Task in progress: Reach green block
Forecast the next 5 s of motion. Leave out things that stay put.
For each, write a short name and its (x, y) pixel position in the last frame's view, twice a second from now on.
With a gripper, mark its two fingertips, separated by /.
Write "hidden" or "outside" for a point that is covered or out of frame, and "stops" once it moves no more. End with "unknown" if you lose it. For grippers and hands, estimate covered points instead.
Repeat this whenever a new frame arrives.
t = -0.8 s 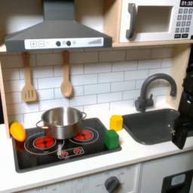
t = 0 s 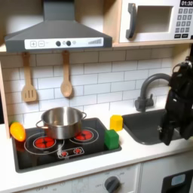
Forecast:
gripper: (167, 143)/(183, 138) (146, 138)/(163, 134) (132, 133)/(149, 129) (125, 130)/(141, 126) (119, 129)/(134, 126) (111, 128)/(126, 125) (106, 128)/(121, 125) (104, 130)/(120, 127) (103, 133)/(118, 130) (102, 134)/(117, 131) (103, 134)/(118, 131)

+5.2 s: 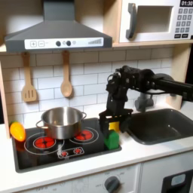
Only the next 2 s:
gripper: (105, 133)/(119, 130) (103, 137)/(118, 134) (103, 142)/(117, 138) (102, 144)/(117, 141) (104, 146)/(118, 142)

